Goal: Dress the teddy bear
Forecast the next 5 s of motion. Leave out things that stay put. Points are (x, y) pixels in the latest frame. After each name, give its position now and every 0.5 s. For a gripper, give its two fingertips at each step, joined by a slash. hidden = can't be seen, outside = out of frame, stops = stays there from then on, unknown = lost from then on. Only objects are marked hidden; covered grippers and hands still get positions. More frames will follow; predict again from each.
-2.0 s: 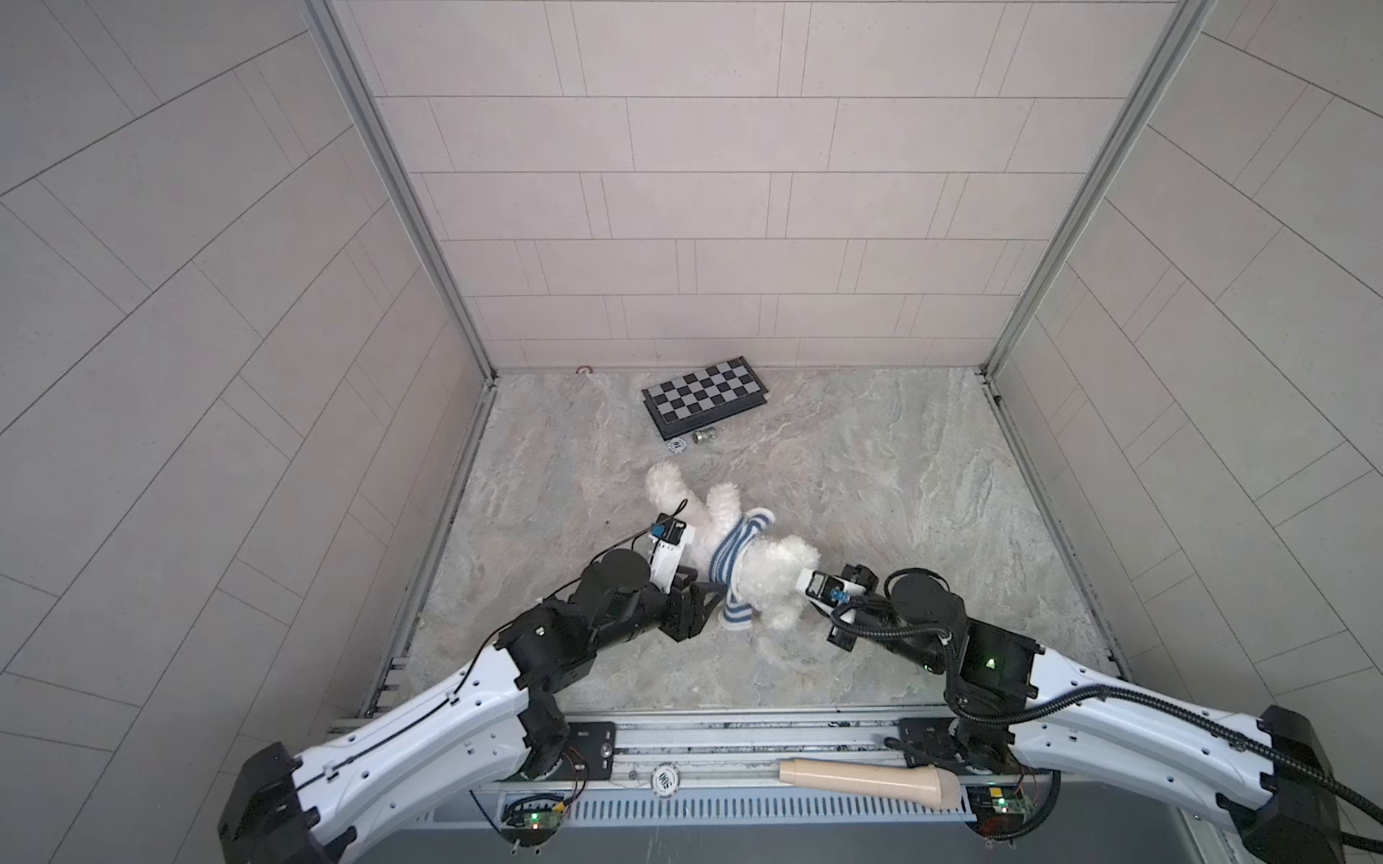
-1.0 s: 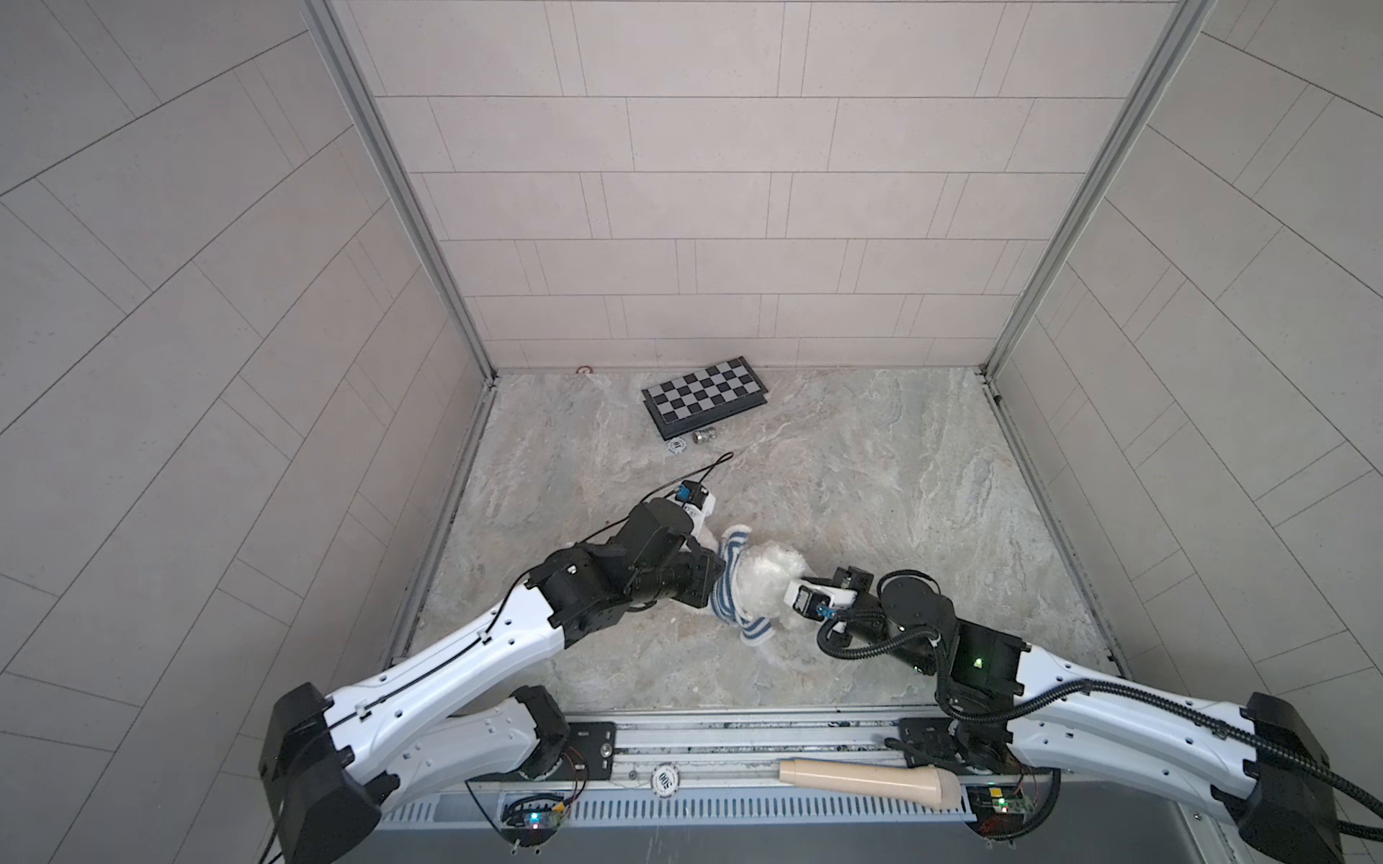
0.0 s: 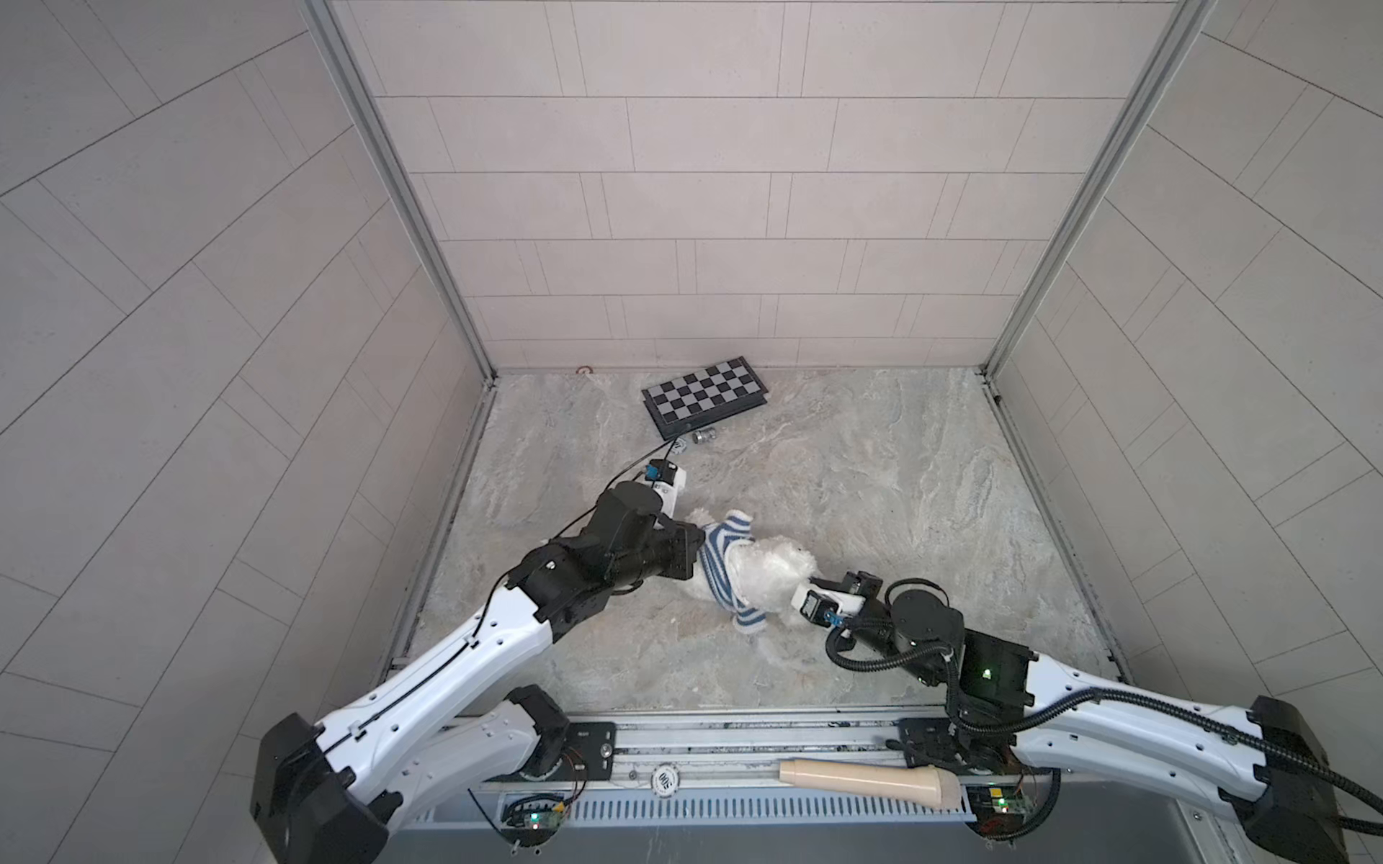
white teddy bear: (735, 562) (730, 562) (730, 559) (738, 538) (744, 523) (746, 522) (753, 519) (764, 521) (777, 530) stops
blue and white striped sweater: (726, 568) (713, 562) (713, 559) (724, 534) (733, 517) (735, 516) (741, 514) (749, 518) (758, 530) stops
left gripper: (705, 534)/(702, 544) (678, 529)/(676, 538) (678, 525)/(676, 534) (696, 543)/(687, 566) (710, 555)/(701, 574) (718, 554)/(713, 571) (722, 549)/(717, 567) (728, 555)/(723, 570) (739, 571)/(735, 581) (739, 566)/(736, 576) (726, 558)/(724, 567)
right gripper: (806, 581)/(800, 603) (817, 577)/(808, 600) (815, 577)/(806, 600) (811, 552)/(804, 568) (815, 529)/(802, 551) (815, 525)/(800, 549) (823, 521)/(806, 545) (836, 522)/(817, 544) (849, 530)/(831, 549) (858, 537)/(839, 554) (861, 538)/(841, 555)

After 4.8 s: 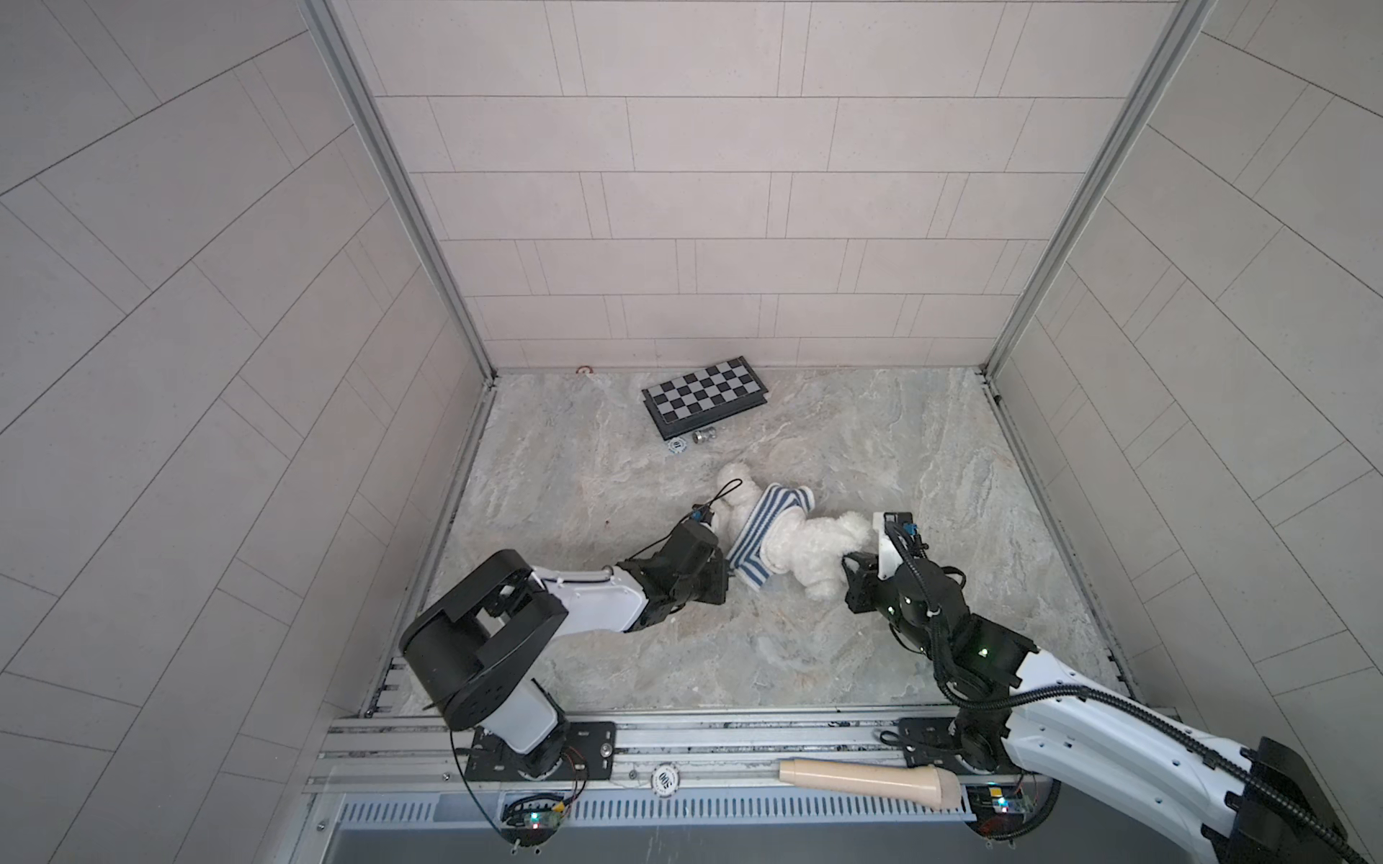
white teddy bear: (789, 536) (787, 523) (795, 510) (821, 495) (817, 496) (815, 497) (809, 504) (783, 519) (759, 530) stops
blue and white striped sweater: (765, 531) (761, 518) (772, 506) (809, 475) (805, 475) (802, 475) (791, 484) (760, 502) (738, 517) stops
left gripper: (730, 564)/(728, 572) (723, 553)/(720, 564) (729, 553)/(728, 575) (741, 540)/(753, 582) (783, 531)/(799, 565) (792, 517)/(803, 546) (787, 517)/(798, 543) (765, 524)/(776, 544) (744, 536)/(755, 553) (738, 543)/(749, 561) (735, 546)/(746, 563)
right gripper: (862, 542)/(843, 559) (860, 532)/(839, 549) (860, 523)/(840, 537) (857, 516)/(838, 525) (854, 516)/(835, 525) (851, 516)/(832, 525) (851, 517)/(831, 526) (844, 521)/(817, 534) (819, 528)/(793, 558) (797, 536)/(777, 577) (788, 539)/(767, 582)

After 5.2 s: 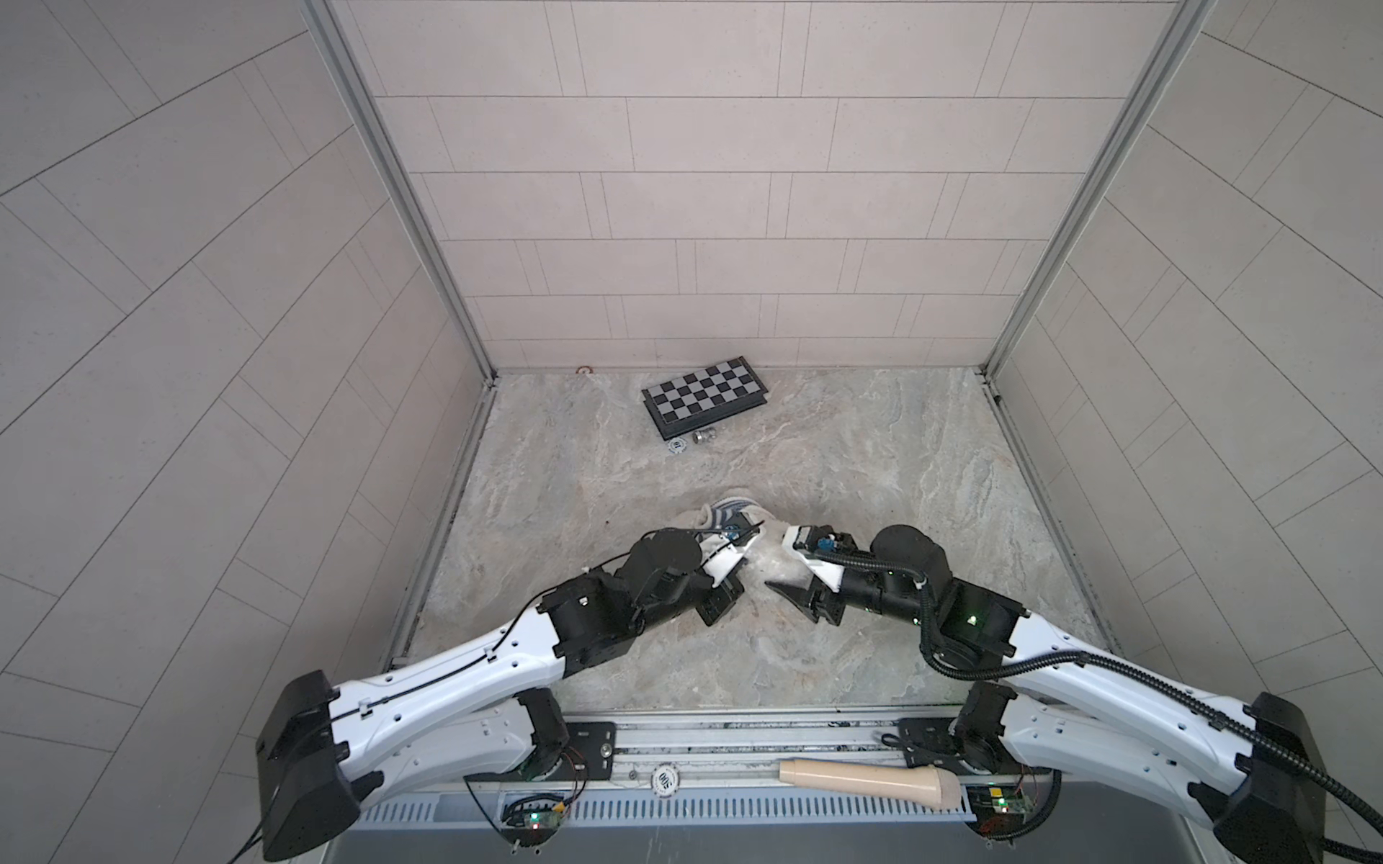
left gripper: (735, 546)/(746, 564) (734, 548)/(744, 565) (733, 548)/(743, 567) (739, 534)/(757, 566) (708, 516)/(705, 542) (710, 515)/(701, 534) (718, 515)/(709, 530) (719, 512)/(711, 524) (701, 511)/(697, 521) (700, 519)/(696, 530) (708, 534)/(700, 549)
right gripper: (784, 540)/(763, 581) (776, 542)/(763, 579) (770, 544)/(765, 573) (787, 544)/(781, 565) (806, 539)/(795, 552) (809, 539)/(796, 549) (808, 539)/(795, 548) (809, 538)/(796, 547) (815, 542)/(803, 551) (820, 547)/(808, 556) (818, 554)/(805, 564)

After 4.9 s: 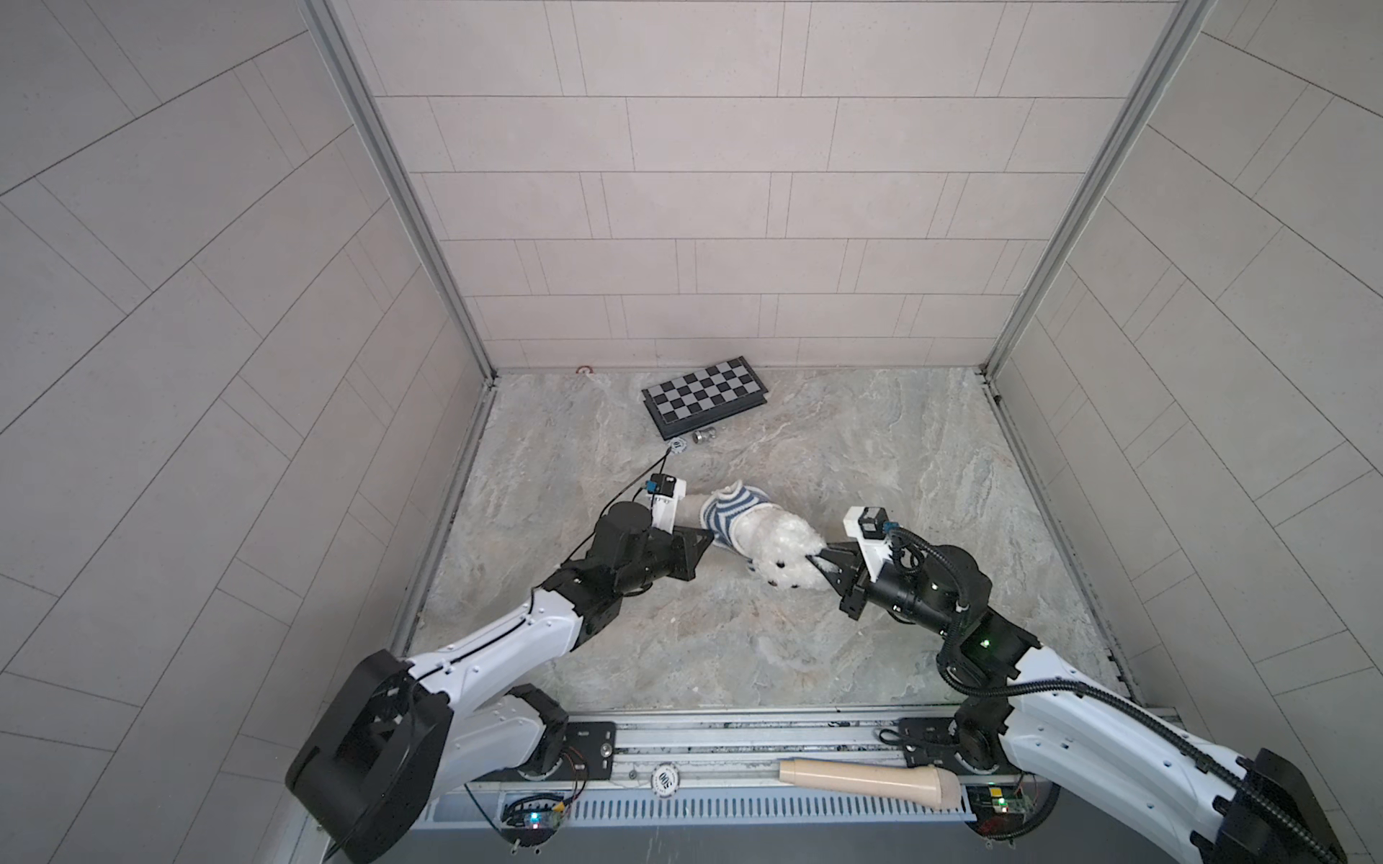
white teddy bear: (754, 529) (743, 546) (741, 562) (741, 557) (743, 549) (747, 549) (747, 553) stops
blue and white striped sweater: (733, 514) (724, 531) (718, 552) (720, 549) (722, 544) (731, 552) (734, 555) (730, 561) (733, 564) (735, 564) (743, 556)
left gripper: (713, 531)/(707, 544) (694, 540)/(683, 562) (690, 532)/(680, 552) (699, 531)/(691, 550) (696, 526)/(689, 537) (697, 523)/(692, 532) (712, 521)/(706, 534) (721, 516)/(714, 534) (729, 517)/(718, 536) stops
right gripper: (819, 549)/(806, 557) (817, 568)/(804, 581) (813, 582)/(800, 595) (815, 575)/(802, 588) (825, 549)/(814, 560) (838, 530)/(825, 541) (831, 536)/(816, 546) (808, 544)/(790, 557) (781, 546)/(762, 565) (775, 550)/(762, 576) (780, 543)/(770, 562)

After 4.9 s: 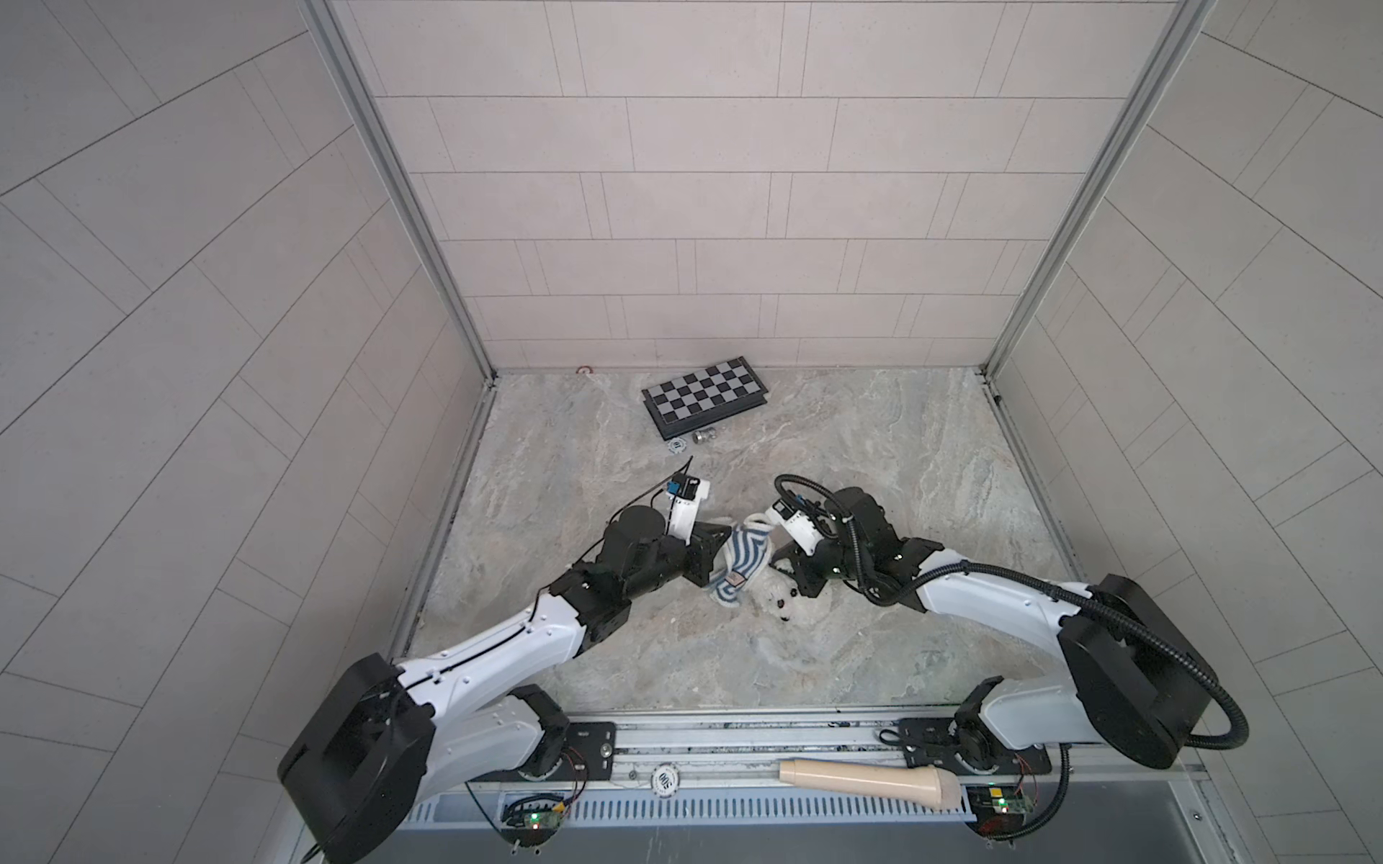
left gripper: (733, 529)/(722, 544) (724, 536)/(715, 551) (745, 540)/(732, 562) (751, 556)/(738, 573) (744, 563)/(736, 576) (740, 570)/(733, 582) (747, 579)/(740, 591) (748, 580)/(741, 593) (738, 581)/(728, 595) (735, 571)/(724, 588) (748, 565)/(735, 581)
right gripper: (778, 544)/(769, 564) (787, 540)/(774, 557) (791, 543)/(778, 558) (794, 543)/(781, 558) (801, 539)/(788, 555) (804, 538)/(791, 554) (800, 544)/(788, 560) (794, 552)/(784, 573) (799, 555)/(791, 574) stops

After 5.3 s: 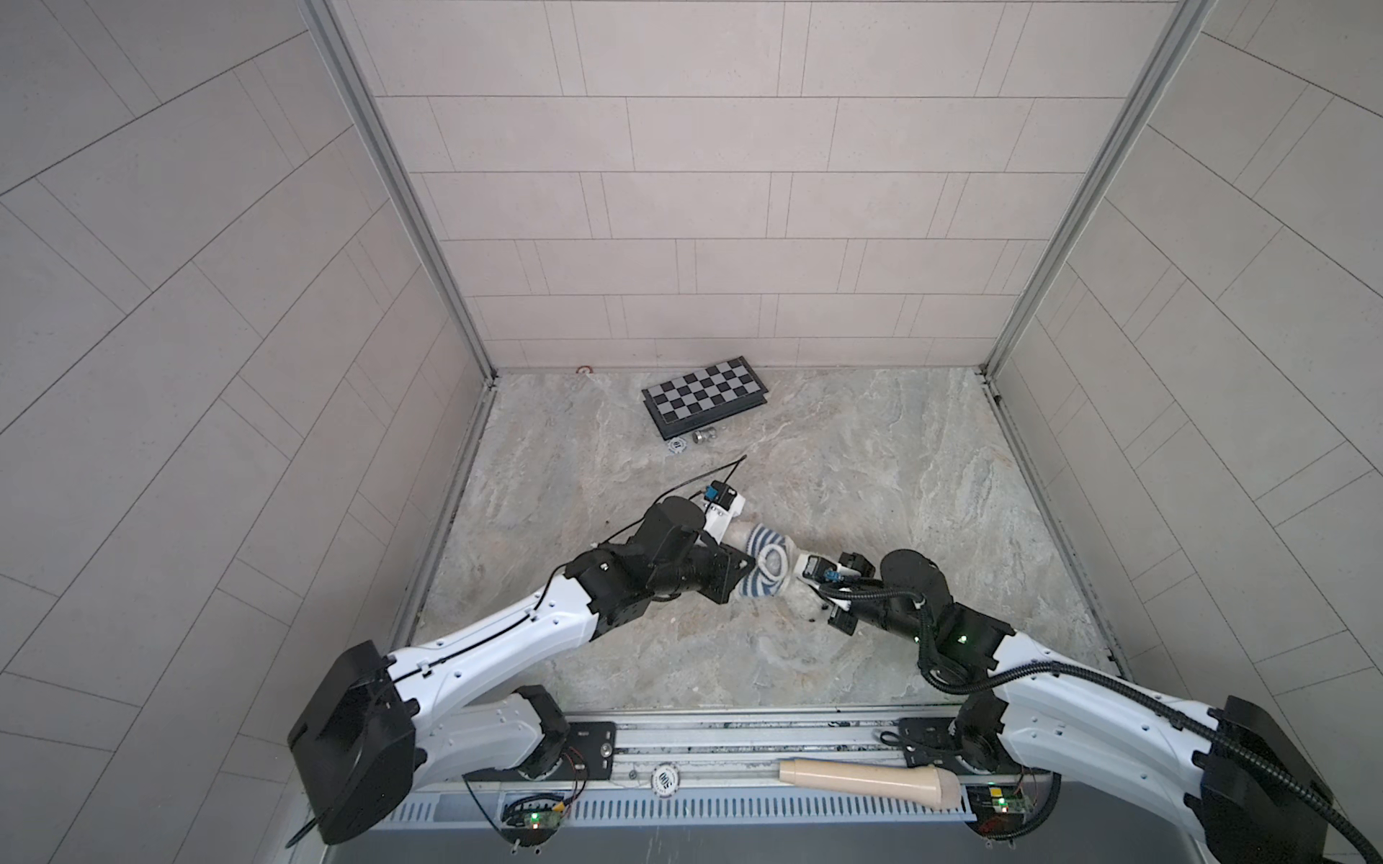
left gripper: (756, 562)/(743, 577) (759, 585)/(745, 598) (750, 590)/(741, 603) (744, 584)/(737, 597) (743, 577)/(736, 592) (736, 576)/(728, 592) (744, 573)/(735, 590) (752, 570)/(742, 589) (759, 570)/(748, 589) (761, 577)/(752, 596) (765, 581)/(756, 598)

